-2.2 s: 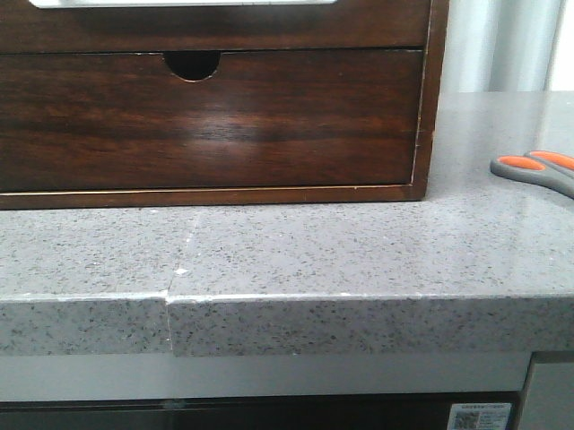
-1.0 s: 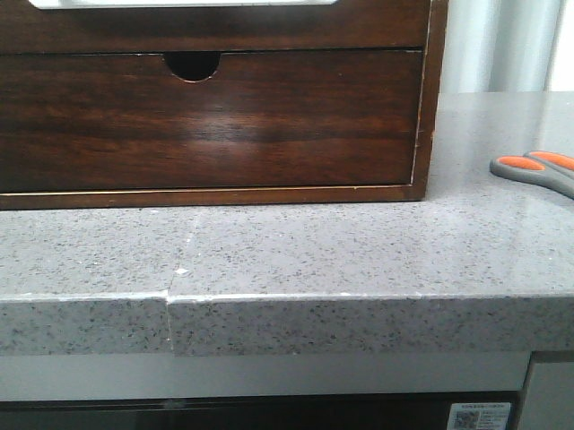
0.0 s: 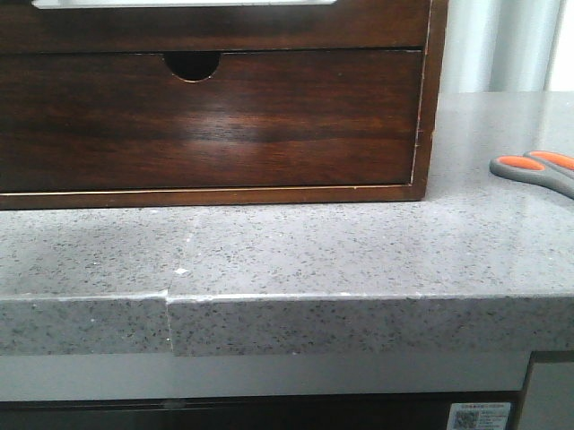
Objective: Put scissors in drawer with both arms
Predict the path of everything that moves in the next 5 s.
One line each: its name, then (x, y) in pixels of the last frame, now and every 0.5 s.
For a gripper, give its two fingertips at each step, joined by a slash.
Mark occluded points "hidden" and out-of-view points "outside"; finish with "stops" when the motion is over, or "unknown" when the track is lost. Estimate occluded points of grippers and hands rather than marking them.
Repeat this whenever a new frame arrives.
wooden drawer with white handle: (206, 21) (206, 21) (206, 21) (213, 25) (227, 32) (232, 32) stops
left gripper: (32, 2)/(27, 0) (108, 30)/(103, 0) (108, 6)/(106, 0) (69, 8)/(67, 0) (17, 10)/(15, 0) (6, 9)/(4, 0) outside outside outside outside outside
right gripper: outside outside outside outside outside outside outside outside outside (570, 172)/(572, 161) (559, 185)/(572, 173)

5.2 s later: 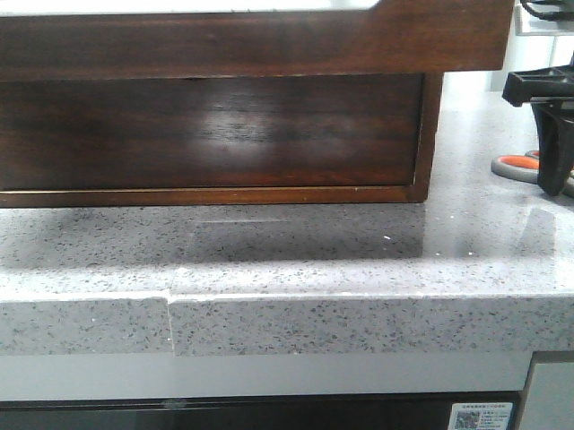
right gripper: (551, 194)/(572, 181) (554, 202)/(572, 187) (566, 202)/(572, 192) outside outside outside outside outside outside outside outside

